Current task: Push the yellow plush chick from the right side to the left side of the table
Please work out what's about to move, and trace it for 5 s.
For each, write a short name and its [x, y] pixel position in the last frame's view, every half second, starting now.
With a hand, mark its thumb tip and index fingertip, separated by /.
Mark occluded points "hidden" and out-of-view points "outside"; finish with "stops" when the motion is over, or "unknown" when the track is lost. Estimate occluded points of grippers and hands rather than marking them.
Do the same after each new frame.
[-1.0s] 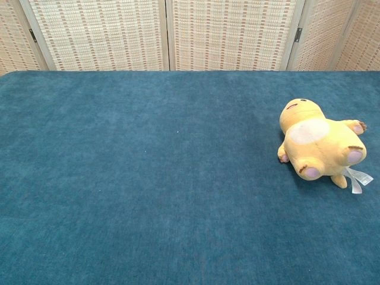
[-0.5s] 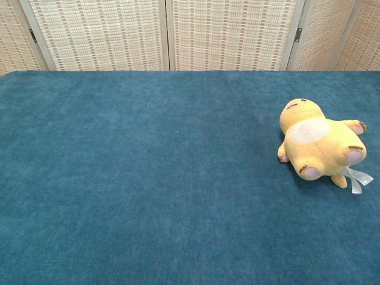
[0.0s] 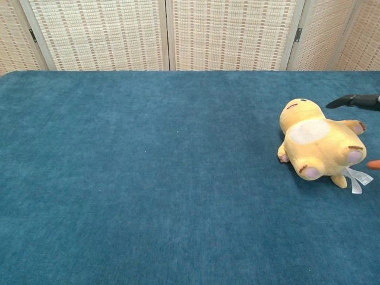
yellow plush chick: [321, 141] [317, 141] [264, 129] [202, 169] [189, 195] [198, 190] [200, 190] [200, 190] [200, 190] [200, 190] [202, 194]
right robot hand: [368, 164]/[327, 107] [330, 159]/[303, 125] [273, 149]/[243, 116] [212, 190]/[177, 157] [201, 216]/[167, 188] [228, 216]/[170, 152] [309, 199]/[249, 115] outside outside outside outside
left robot hand: outside outside outside outside outside outside outside [6, 165]/[57, 77] [140, 217]/[208, 137] [180, 227]/[240, 170] [183, 228]/[239, 183]

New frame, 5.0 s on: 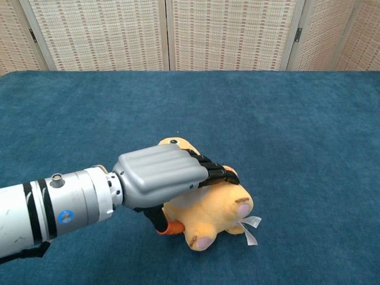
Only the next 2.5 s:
yellow plush chick: [202, 194] [160, 171] [72, 180] [38, 197] stops
left robot hand: [183, 228]/[239, 183] [150, 197]/[192, 153] [64, 199]/[104, 157] [27, 217]/[72, 169] [12, 224]/[68, 148] outside

